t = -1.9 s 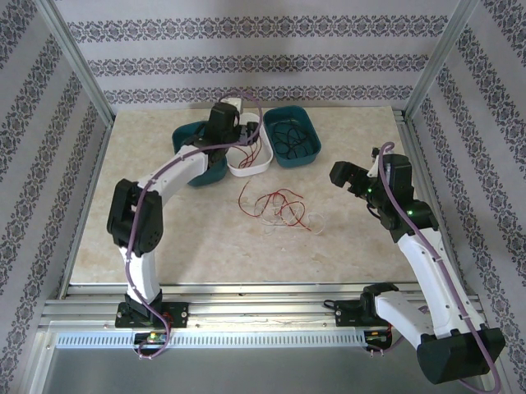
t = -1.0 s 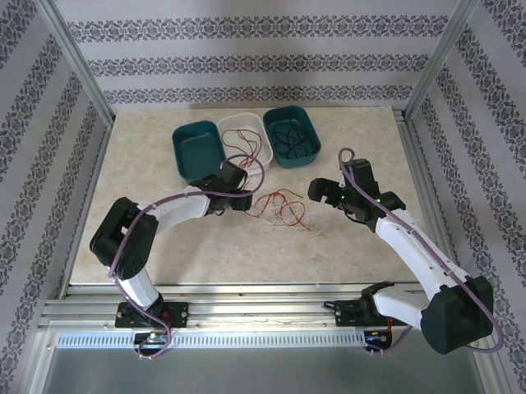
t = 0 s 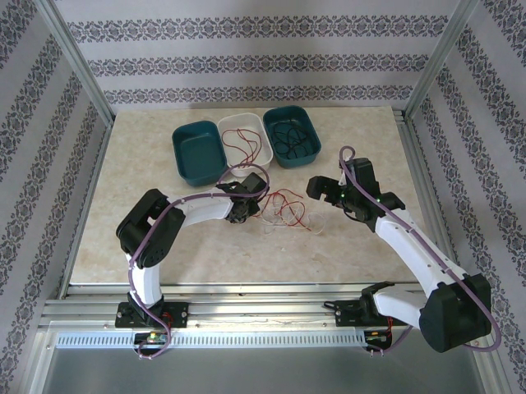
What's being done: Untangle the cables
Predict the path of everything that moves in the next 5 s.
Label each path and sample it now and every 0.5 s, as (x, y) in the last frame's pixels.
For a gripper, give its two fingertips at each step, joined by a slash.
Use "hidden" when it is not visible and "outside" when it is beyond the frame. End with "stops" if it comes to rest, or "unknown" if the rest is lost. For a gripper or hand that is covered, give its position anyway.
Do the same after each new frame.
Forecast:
red cable: (266, 202) (267, 202) (273, 198) (288, 184) (300, 172) (288, 141) (268, 109) (259, 107) (254, 112) (252, 109) (246, 112)
red cable: (288, 209) (288, 210) (293, 214) (305, 224) stops
white cable: (279, 216) (279, 216) (282, 220) (289, 228) stops
white cable: (303, 222) (303, 222) (306, 224) (313, 233) stops
robot's left gripper: (238, 213)/(247, 208) (240, 213)/(246, 210) (254, 210)/(254, 210) (286, 178)/(286, 178) (294, 154)/(294, 154) (280, 112)/(280, 112) (251, 79)/(251, 79) (241, 83)/(241, 83) (234, 78)/(234, 78) (233, 78)/(233, 78) (219, 77)/(219, 77)
robot's right gripper: (312, 186)/(338, 194) (312, 187)/(337, 195) (311, 186)/(336, 194) (306, 184)/(330, 192) (304, 187)/(328, 195) (323, 177)/(347, 187) (330, 180)/(355, 191) (333, 183)/(358, 194) (332, 183)/(358, 195) stops

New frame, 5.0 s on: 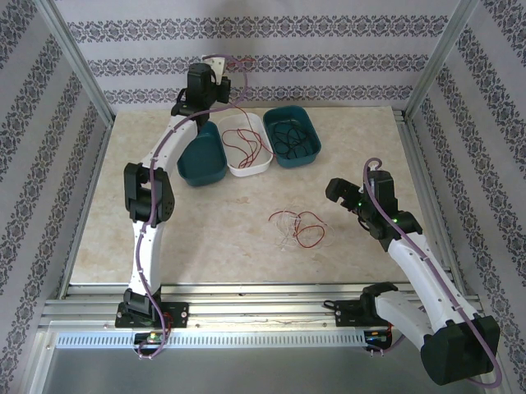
red cable: (247, 111) (238, 130) (229, 126) (236, 127) (242, 129) (247, 136) (249, 144) stops
robot's left gripper: (220, 77)/(220, 77) (210, 105)/(210, 105) (201, 99)/(201, 99) (202, 99)/(202, 99) (233, 98)/(233, 98) (235, 119)/(235, 119) (235, 138)/(235, 138) (243, 138)/(243, 138) (238, 145)/(240, 148) (239, 138)/(245, 153) (233, 118)/(246, 137)

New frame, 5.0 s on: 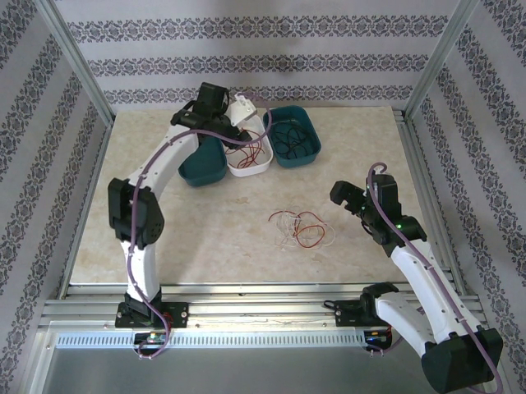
red cable: (302, 227) (302, 227) (302, 227) (301, 227) (297, 226) (287, 223) (282, 222) (279, 221) (277, 221) stops
white cable: (292, 228) (291, 229) (291, 229) (289, 229) (286, 229) (276, 228) (271, 228) (269, 227) stops
white cable: (313, 233) (313, 233) (313, 233) (312, 233) (309, 233) (300, 229) (293, 226) (291, 225) stops
robot's left gripper: (233, 118)/(246, 137) (244, 179)/(267, 194) (273, 210)/(293, 220) (282, 213)/(291, 217) (276, 218)/(277, 218) (263, 215)/(264, 215) (262, 216)/(264, 216) (260, 214)/(261, 214) stops
robot's right gripper: (338, 188)/(364, 201) (329, 214)/(350, 222) (322, 235)/(341, 240) (316, 231)/(333, 234) (307, 224)/(323, 226) (295, 219)/(308, 220) (284, 216)/(301, 214) (285, 214)/(301, 213) (276, 216)/(286, 219) (270, 211)/(280, 217) (268, 208)/(278, 214)

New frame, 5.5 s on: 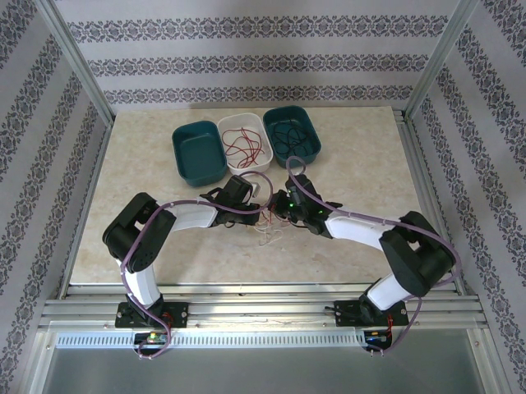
red cable: (276, 214) (279, 203) (290, 177) (310, 160) (285, 135) (265, 131) (251, 137) (246, 140) (246, 142) (245, 145) (244, 148)
robot's left gripper: (256, 215)/(256, 215) (254, 215)/(254, 215) (253, 215)/(254, 215) (247, 203)/(261, 205) (214, 185)/(242, 186) (172, 182)/(204, 179) (168, 190)/(199, 185) (173, 194)/(203, 189) (178, 195)/(207, 190) stops
robot's right gripper: (269, 202)/(269, 202) (280, 181)/(280, 181) (296, 159)/(297, 159) (299, 142)/(300, 142) (281, 111)/(282, 111) (251, 99)/(252, 99) (241, 109)/(242, 109) (238, 116)/(238, 116) (241, 121)/(241, 121) (241, 138)/(242, 138) (230, 147)/(235, 147)

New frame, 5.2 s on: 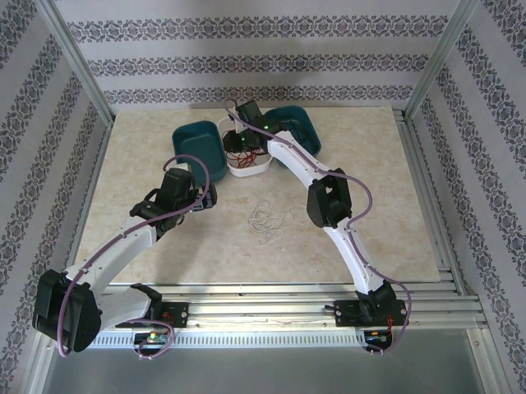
white cable: (290, 217) (290, 217) (290, 217) (290, 217) (289, 218) (286, 220) (284, 223) (284, 228) hidden hidden hidden
robot's left gripper: (180, 196)/(209, 191) (181, 195)/(210, 191) (202, 196)/(229, 195) (240, 200)/(255, 217) (258, 213)/(264, 227) (257, 218)/(260, 224) (258, 222)/(259, 222) (249, 214)/(249, 214) (241, 201)/(242, 202) (244, 193)/(249, 197) (251, 205)/(262, 216)
robot's right gripper: (228, 145)/(236, 145) (236, 140)/(247, 139) (269, 157)/(284, 157) (298, 182)/(327, 187) (301, 192)/(328, 199) (279, 220)/(298, 225) (272, 234)/(279, 236) (295, 227)/(295, 227) (321, 217)/(321, 217) (318, 214)/(319, 214) (316, 213)/(316, 213)

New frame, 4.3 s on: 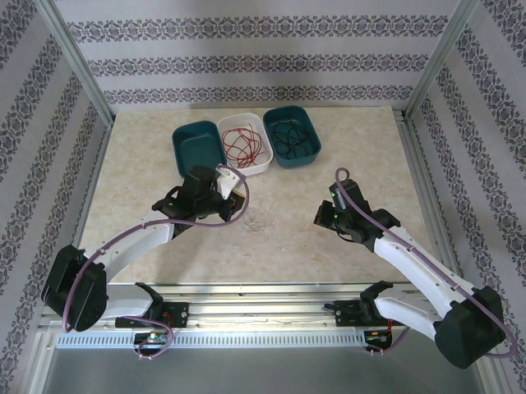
white cable: (257, 218) (257, 218) (257, 218) hidden (268, 218) (284, 186) (273, 207) (265, 211) (252, 220) (236, 218) (236, 218)
white cable: hidden hidden hidden hidden hidden hidden hidden hidden (273, 146) (200, 125) (196, 148)
robot's left gripper: (243, 197)/(244, 198) (247, 201)/(256, 209) (252, 208)/(264, 221) (255, 221)/(263, 229) (265, 213)/(265, 213) (275, 177)/(275, 178) (268, 201)/(268, 201) (265, 194)/(265, 194) (233, 207)/(233, 207) (220, 210)/(220, 210) (219, 209)/(219, 209)
robot's right gripper: (320, 214)/(321, 214) (317, 213)/(317, 213) (315, 213)/(316, 213) (315, 214)/(316, 214) (316, 214)/(316, 214) (316, 213)/(316, 214) (319, 210)/(319, 210) (315, 198)/(316, 199) (277, 138)/(278, 138) (199, 121)/(200, 121) (197, 146)/(199, 146)

